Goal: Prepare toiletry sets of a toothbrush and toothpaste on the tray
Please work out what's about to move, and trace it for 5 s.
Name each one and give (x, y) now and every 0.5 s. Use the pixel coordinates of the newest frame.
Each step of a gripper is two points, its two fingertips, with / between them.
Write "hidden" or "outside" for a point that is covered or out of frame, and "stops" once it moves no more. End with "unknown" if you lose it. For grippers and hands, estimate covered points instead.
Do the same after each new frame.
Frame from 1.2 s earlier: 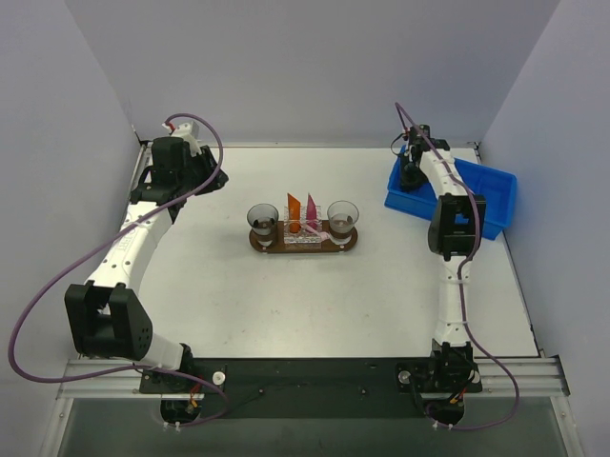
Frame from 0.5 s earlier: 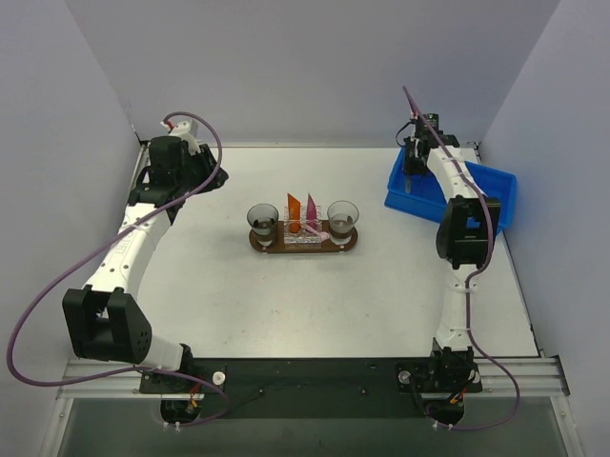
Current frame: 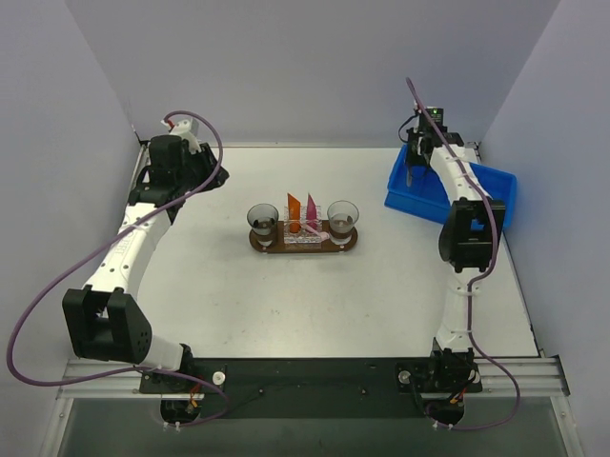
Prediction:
grey toothbrush: (409, 169) (391, 160) (374, 152) (363, 146) (362, 146) (357, 157) (347, 182) (350, 191) stops
robot's left gripper: (218, 175)/(227, 173) (256, 161)/(266, 162) (316, 171)/(330, 174) (344, 176)/(360, 180) (357, 178)/(364, 180) (359, 185)/(359, 185) (335, 215)/(336, 215) (334, 222)/(334, 223) (333, 222)/(333, 223) (331, 222)/(333, 224) (279, 204)/(299, 213)
robot's right gripper: (409, 163)/(413, 163) (415, 144)/(419, 145) (373, 148)/(378, 148) (356, 158)/(360, 159) (357, 155)/(361, 155) (356, 158)/(370, 160) (379, 132)/(391, 134) (365, 157)/(371, 159) (363, 163)/(368, 165) (363, 166)/(365, 166) (369, 166)/(372, 166)

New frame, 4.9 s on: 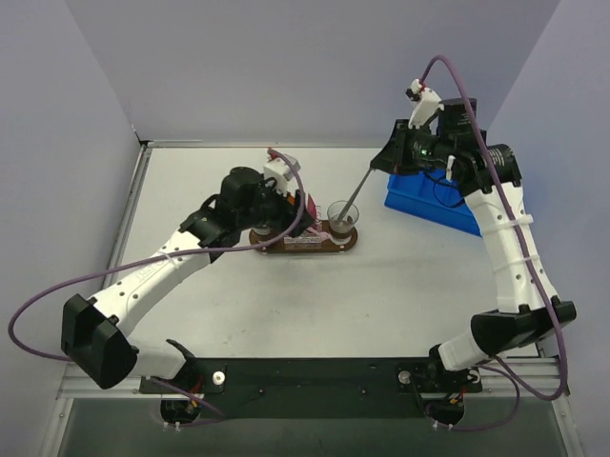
grey toothbrush: (356, 191) (317, 206) hidden hidden hidden hidden hidden hidden hidden hidden hidden
robot's left gripper: (295, 208)/(314, 220) (224, 220)/(246, 222) (218, 231)/(240, 233) stops
robot's right gripper: (371, 164)/(375, 164) (322, 193)/(325, 190) (279, 227)/(281, 222) (275, 227)/(276, 223) (274, 227)/(275, 223) (273, 229)/(274, 225) (273, 231)/(274, 227) (275, 235)/(276, 231) (279, 233)/(279, 229) (281, 232)/(283, 226) (281, 239)/(285, 225)

